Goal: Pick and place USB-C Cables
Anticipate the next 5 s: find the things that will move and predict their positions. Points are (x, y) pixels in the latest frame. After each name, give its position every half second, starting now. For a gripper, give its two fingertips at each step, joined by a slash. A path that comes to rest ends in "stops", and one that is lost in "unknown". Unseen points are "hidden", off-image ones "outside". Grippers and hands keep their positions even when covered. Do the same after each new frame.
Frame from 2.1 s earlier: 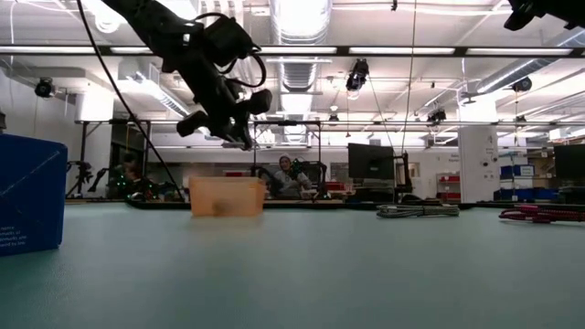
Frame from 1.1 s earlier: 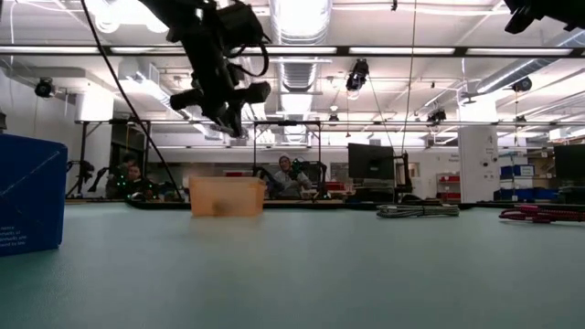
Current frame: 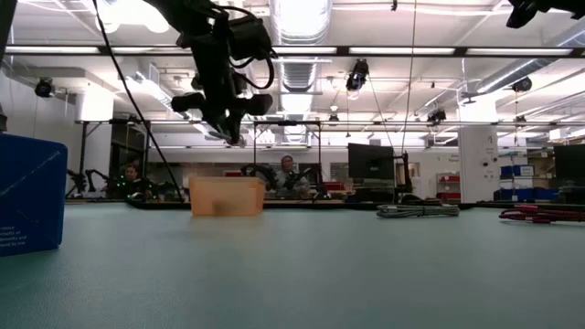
light grey coiled cable: (227, 139) (229, 151) (228, 163) (226, 173) (225, 183) (225, 186) (225, 187) (225, 189) (225, 191) stops
robot's left gripper: (232, 141)/(235, 141) (234, 147)/(237, 147) (241, 161)/(244, 162) (226, 173)/(228, 174) (224, 181)/(227, 182) (223, 184)/(226, 185) (221, 186)/(224, 187) stops

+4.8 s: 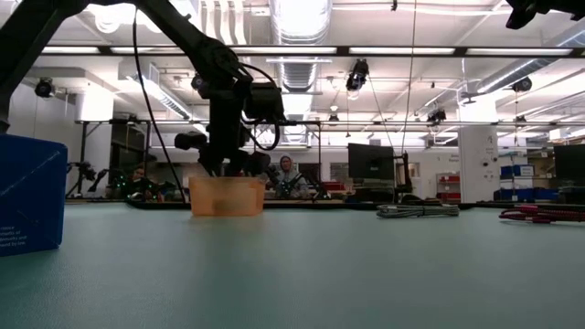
robot's left gripper: (219, 185)/(226, 188) (217, 183)/(229, 187) (241, 137)/(250, 140) (282, 80)/(285, 77) (256, 56)/(259, 50) (253, 56)/(256, 51) (251, 62)/(254, 58) (248, 64)/(252, 61) (246, 69)/(251, 66) stops
robot's right gripper: outside outside outside (467, 29)/(467, 29) (427, 61)/(427, 61) (409, 91)/(409, 91) (405, 141)/(405, 141) (404, 186)/(404, 186) (398, 208)/(394, 205) (395, 220)/(391, 217) (392, 219)/(392, 218)

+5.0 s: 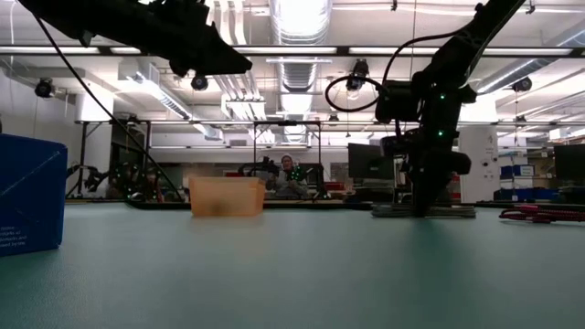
grey braided cable bundle: (423, 211) (411, 187) (398, 163) (389, 126) (383, 87) (378, 46) (371, 34) (365, 33) (365, 32) (364, 29) (363, 27)
robot's left gripper: (246, 69)/(251, 66) (246, 69)/(251, 66) (246, 69)/(251, 66) (248, 63)/(252, 59) (250, 59)/(255, 52) (270, 51)/(274, 41) (298, 46)/(303, 34) (337, 39)/(343, 26) (358, 31)/(364, 15) (360, 26)/(365, 9) (360, 26)/(365, 9)
robot's right gripper: (392, 219)/(392, 218) (378, 192)/(378, 192) (375, 155)/(375, 155) (367, 114)/(367, 115) (377, 67)/(377, 68) (374, 16)/(373, 17) (371, 4)/(371, 5) (357, 9)/(357, 10) (359, 4)/(359, 5) stops

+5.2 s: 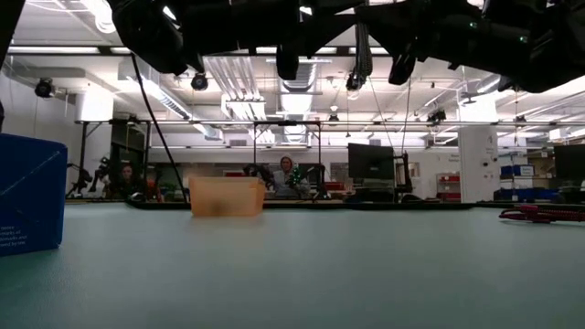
grey braided cable bundle: (362, 27) (362, 27) (361, 26) (353, 25) (347, 35) (314, 76) (252, 81) (244, 94) (242, 111) (250, 134) (238, 144)
robot's left gripper: (359, 25)/(365, 8) (352, 53)/(360, 39) (358, 35)/(363, 18) (363, 25)/(366, 16) (365, 29)/(366, 27) (322, 89)/(323, 88) (253, 93)/(255, 92) (241, 109)/(243, 109) (243, 112)/(245, 111) (250, 141)/(252, 141) (237, 151)/(239, 151)
robot's right gripper: outside outside outside outside outside (371, 2)/(370, 20) (404, 33)/(403, 45) (414, 66)/(413, 68) (418, 73)/(417, 74) stops

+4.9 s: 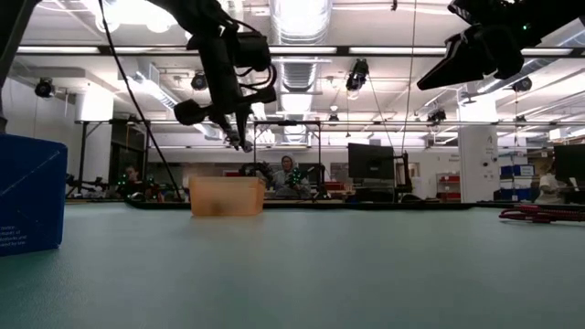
grey braided cable bundle: (239, 142) (235, 163) (235, 170) (236, 170) (236, 172) (234, 177) (235, 178) (234, 184) (236, 190) (239, 196) (240, 198)
robot's left gripper: (239, 150)/(241, 149) (236, 170)/(238, 169) (237, 176)/(239, 176) (240, 176)/(242, 175) (240, 177)/(241, 176) (237, 182)/(239, 182) (240, 183)/(242, 183) (237, 186)/(239, 186) (238, 192)/(240, 192) (244, 206)/(246, 206) (244, 206)/(246, 206)

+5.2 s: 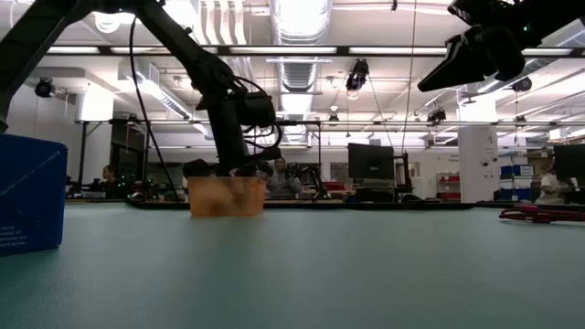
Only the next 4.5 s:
grey braided cable bundle: (240, 198) (241, 197) (244, 199) (244, 202) (245, 205) (246, 207) stops
robot's left gripper: (244, 206)/(247, 206) (244, 203)/(248, 202) (247, 200)/(250, 199) (251, 194)/(254, 193) (251, 194)/(255, 192) (246, 195)/(252, 193) (242, 187)/(262, 178) (256, 132)/(270, 122) (305, 66)/(311, 46) (306, 49)/(310, 27)
robot's right gripper: (419, 77)/(418, 77) (420, 79)/(419, 79) (420, 79)/(419, 79) (421, 82)/(420, 81) (421, 82)/(420, 82) (421, 82)/(420, 82) (423, 85)/(422, 85) (433, 89)/(432, 93) (512, 192)/(514, 193) (552, 213)/(554, 213)

